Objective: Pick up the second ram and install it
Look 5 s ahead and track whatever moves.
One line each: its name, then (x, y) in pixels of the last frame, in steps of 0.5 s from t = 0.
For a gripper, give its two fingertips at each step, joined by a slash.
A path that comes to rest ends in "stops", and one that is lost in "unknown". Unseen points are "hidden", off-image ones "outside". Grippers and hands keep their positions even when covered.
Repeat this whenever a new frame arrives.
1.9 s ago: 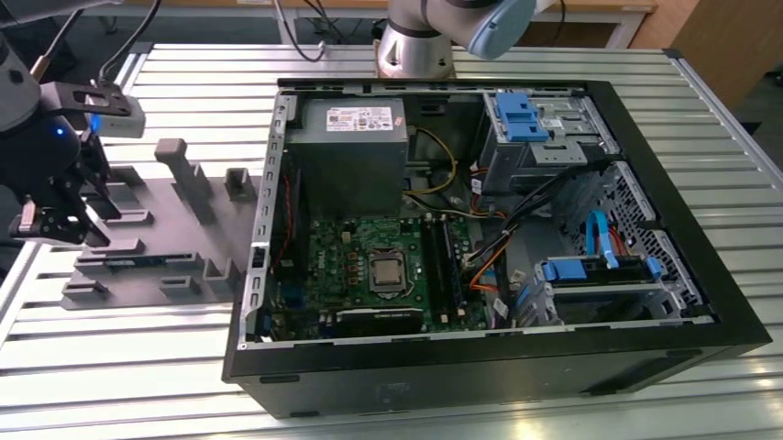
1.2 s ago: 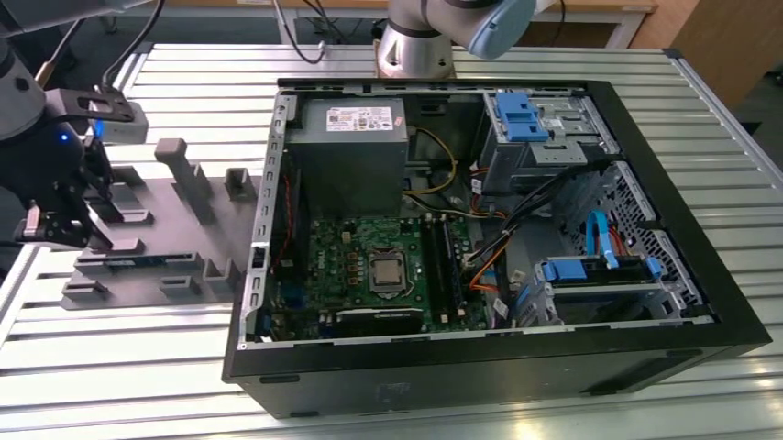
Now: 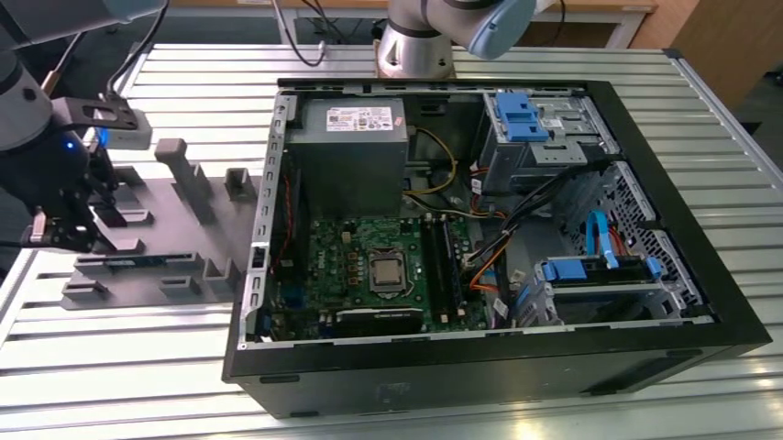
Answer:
gripper: (116, 228)/(106, 253) (118, 230)/(108, 255) (119, 233)/(110, 258) (119, 234)/(110, 259) (120, 235)/(111, 260) (121, 238)/(112, 260) (122, 241)/(114, 260) (123, 244)/(116, 263) (124, 246)/(117, 265) stops

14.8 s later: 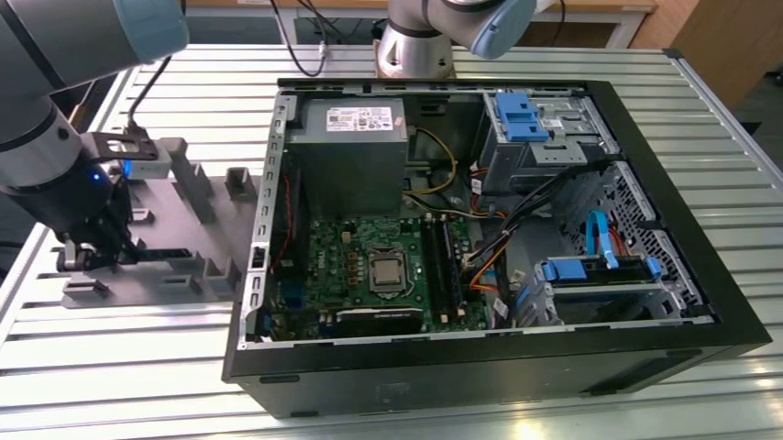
dark RAM stick: (132, 257) (131, 255) (129, 254) (128, 252) (128, 251) (127, 250) (126, 249) (125, 247) (124, 246) stops
gripper: (130, 259)/(129, 262) (129, 258)/(128, 261) (128, 257)/(127, 260) (126, 255)/(125, 258) (125, 254)/(124, 257) (124, 253)/(123, 256) (123, 252)/(122, 255) (122, 251)/(120, 254) (120, 249)/(119, 252) stops

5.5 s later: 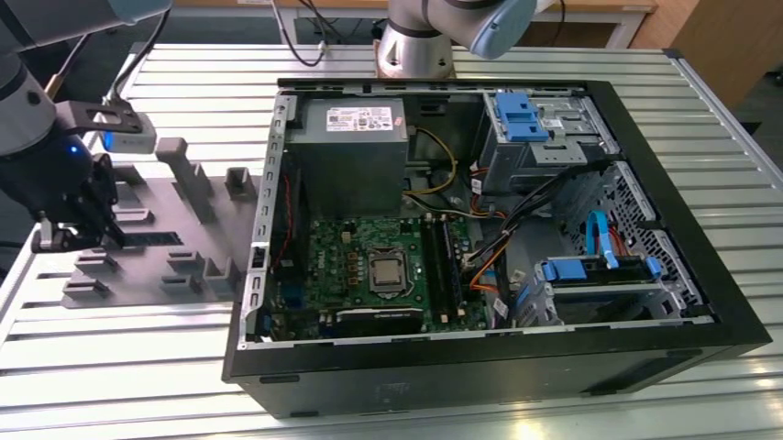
dark RAM stick: (119, 240) (118, 239) (117, 237) (116, 236) (114, 234) (113, 233) (112, 232) (111, 230) (110, 228) stops
gripper: (115, 244)/(114, 247) (114, 243)/(113, 246) (113, 241)/(112, 244) (112, 240)/(110, 243) (110, 239)/(109, 242) (109, 238)/(108, 241) (108, 236)/(107, 239) (106, 235)/(105, 238) stops

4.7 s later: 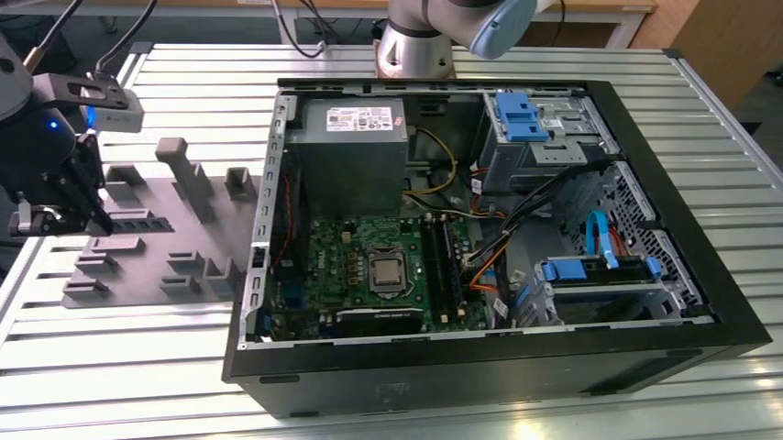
dark RAM stick: (108, 226) (107, 225) (106, 224) (105, 223) (104, 222) (103, 220) (102, 218) (100, 217) (99, 215) stops
gripper: (103, 231)/(102, 234) (102, 230)/(101, 233) (101, 229)/(100, 232) (100, 228)/(99, 231) (99, 227)/(98, 230) (97, 225)/(96, 228) (95, 223)/(94, 226) (93, 221)/(92, 224) stops

